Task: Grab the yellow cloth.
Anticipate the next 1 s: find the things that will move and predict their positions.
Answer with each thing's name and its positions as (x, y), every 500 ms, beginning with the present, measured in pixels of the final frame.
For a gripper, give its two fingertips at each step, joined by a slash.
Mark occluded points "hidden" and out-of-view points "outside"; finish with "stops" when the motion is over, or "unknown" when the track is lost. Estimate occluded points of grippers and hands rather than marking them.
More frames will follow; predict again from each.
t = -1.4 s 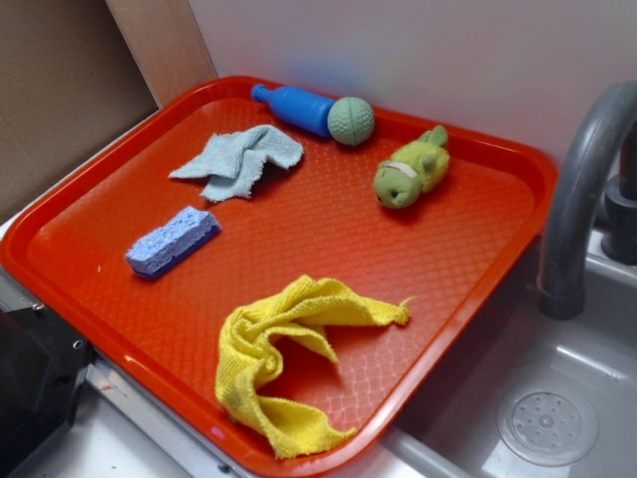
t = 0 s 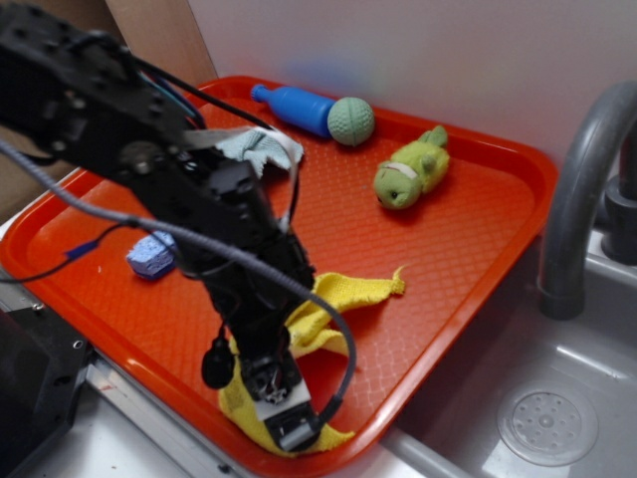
yellow cloth: (297, 356) (293, 343) (273, 334)
robot's right gripper: (276, 345)/(300, 411) (285, 337)/(296, 372) (259, 308)/(263, 325)

